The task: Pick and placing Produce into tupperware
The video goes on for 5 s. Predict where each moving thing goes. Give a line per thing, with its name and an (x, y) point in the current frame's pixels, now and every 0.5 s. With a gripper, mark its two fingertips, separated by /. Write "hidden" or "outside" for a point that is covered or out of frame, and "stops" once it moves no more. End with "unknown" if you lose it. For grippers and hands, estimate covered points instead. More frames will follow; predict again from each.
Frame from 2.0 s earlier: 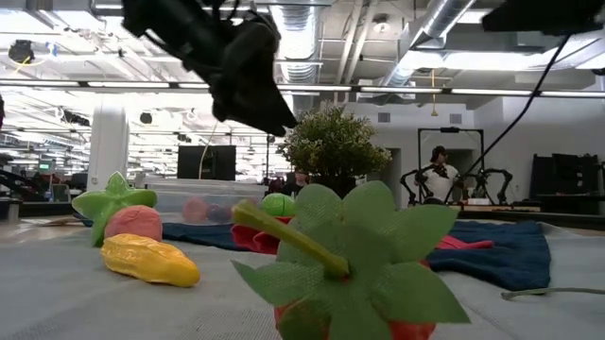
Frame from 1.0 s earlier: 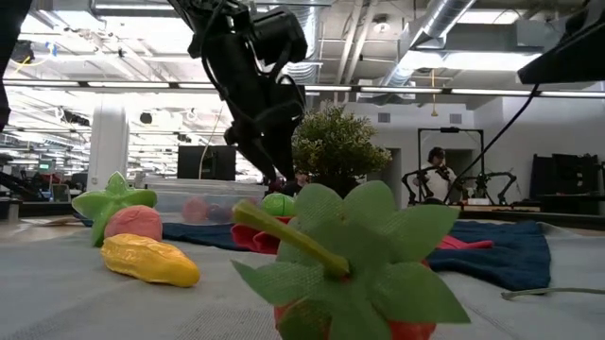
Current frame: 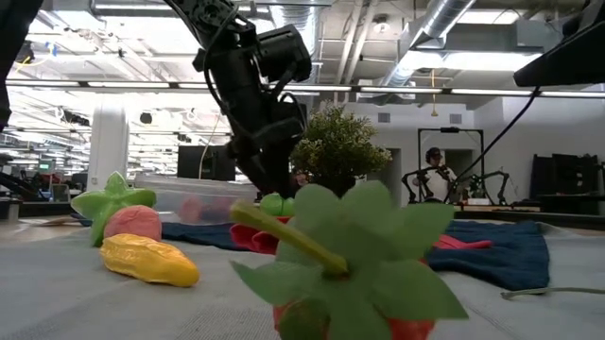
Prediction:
round green toy vegetable: (278, 207) (277, 207) (276, 208) (284, 208) (282, 206) (275, 193) (253, 186) (228, 145) (180, 174) (178, 195) (170, 205)
clear plastic tupperware: (196, 199) (187, 200) (179, 201) (181, 200) stops
robot's left gripper: (270, 197)/(284, 199) (265, 207)/(279, 210) (268, 209)/(280, 209) (277, 213)/(288, 213) (273, 212)/(284, 210) (273, 191)/(282, 190) (247, 180)/(254, 182) (223, 140)/(227, 144) (175, 172)/(177, 179) (179, 170)/(175, 187) (242, 160)/(241, 170)
robot's right gripper: (549, 64)/(516, 79) (550, 64)/(517, 79) (549, 64)/(517, 79) (552, 63)/(518, 78) (554, 62)/(520, 78) (556, 62)/(521, 77) (555, 60)/(520, 77) (564, 57)/(526, 76) (567, 56)/(528, 75) (558, 58)/(522, 76) (539, 63)/(511, 79)

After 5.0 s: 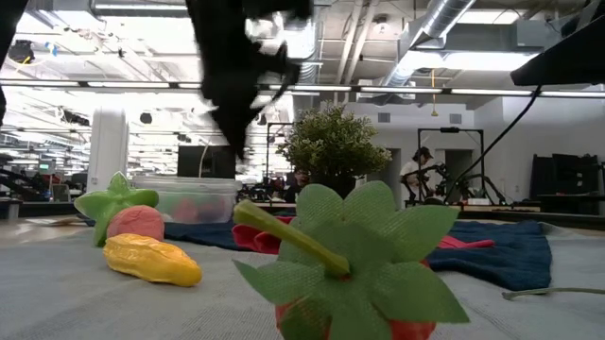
robot's left gripper: (242, 160)/(241, 170) (301, 41)/(300, 19) outside outside (218, 68)/(198, 24) (204, 90)/(209, 34) outside outside (99, 10)/outside (92, 37)/outside (107, 64)/(49, 26)
robot's right gripper: (539, 63)/(511, 79) (498, 16)/(480, 34) outside (529, 1)/(495, 30) (507, 38)/(481, 63) (514, 68)/(488, 93) (514, 74)/(489, 98) (515, 78)/(489, 101) (515, 83)/(490, 105) (516, 89)/(491, 110) (517, 92)/(491, 112)

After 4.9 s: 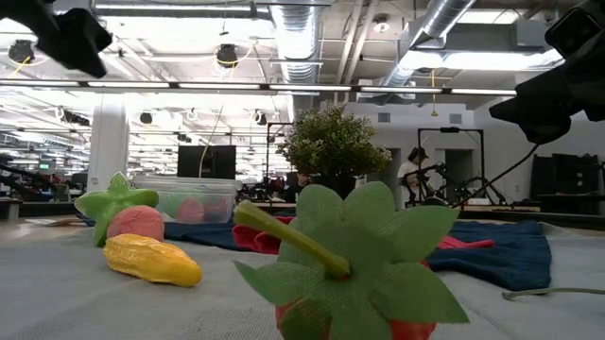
green starfruit: (116, 208) (116, 208) (116, 208) (116, 208) (116, 208) (116, 208) (127, 210) (139, 207) (153, 205) (158, 206) (166, 200)
robot's left gripper: (102, 73)/(51, 36) (90, 65)/outside (127, 151)/(41, 158) (158, 156)/(71, 169) (175, 158)/(69, 166) (183, 206)/(62, 219) (180, 210)/(79, 221) (167, 212)/(99, 218) (162, 211)/(118, 214) (157, 212)/(118, 214) (162, 210)/(126, 212)
robot's right gripper: (517, 92)/(491, 112) (517, 97)/(492, 116) (517, 97)/(492, 116) (518, 100)/(492, 118) (518, 103)/(492, 121) (519, 111)/(494, 126) (520, 116)/(494, 130) stops

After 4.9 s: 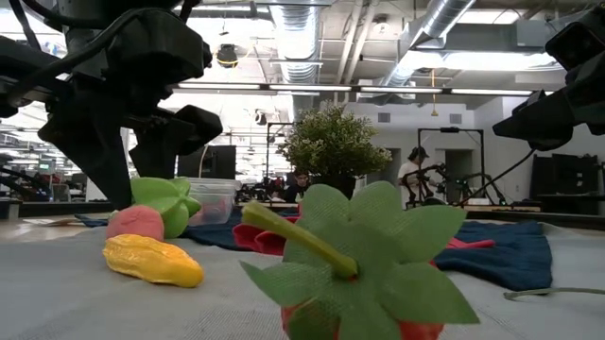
green starfruit: (162, 207) (184, 173) (192, 129) (185, 186) (183, 204) stops
robot's left gripper: (161, 211)/(130, 213) (183, 183)/(158, 182) (199, 124)/(187, 124) (189, 137)/(184, 138) (206, 131)/(200, 125) (189, 126)/(157, 104) (167, 168)/(58, 146) (168, 197)/(33, 190) (186, 204)/(64, 205) (184, 227)/(60, 242) (180, 233)/(85, 248)
robot's right gripper: (520, 116)/(494, 130) (520, 116)/(494, 130) (521, 119)/(495, 132) (521, 118)/(495, 132) (521, 118)/(495, 132) (521, 120)/(495, 133) (525, 139)/(498, 147) (526, 146)/(500, 153) stops

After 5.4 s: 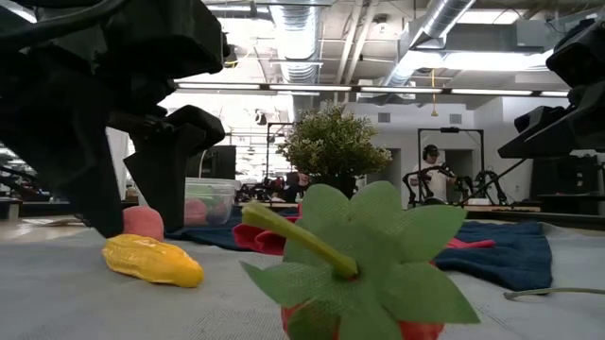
pink toy peach: (135, 230) (137, 231) (150, 222) (171, 179) (187, 136) (197, 154) (199, 178) hidden hidden hidden hidden
robot's left gripper: (174, 232)/(115, 240) (165, 232)/(143, 235) (166, 231)/(155, 232) (189, 178)/(182, 177) (194, 131)/(193, 132) (208, 150)/(209, 151) (208, 178)/(213, 178) (239, 144)/(236, 133) (216, 109)/(182, 80) (187, 163)/(101, 158) (202, 221)/(73, 253)

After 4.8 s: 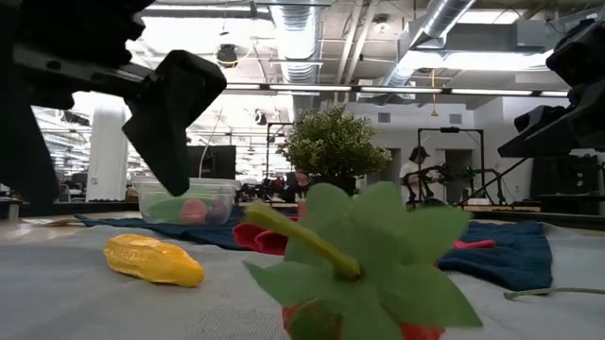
yellow toy squash: (153, 261) (153, 261) (156, 259) (172, 252) (180, 220) (183, 172) (187, 123) (188, 118) (193, 149) (208, 191) (212, 199)
robot's left gripper: (185, 194)/(60, 211) (204, 240)/(74, 279) (185, 246)/(112, 267) (169, 282)/(139, 293) (159, 263)/(139, 270) (210, 182)/(207, 185) (202, 101)/(202, 102) (190, 123)/(191, 123) (194, 160)/(196, 159) (205, 152)/(213, 139) (218, 37)/outside

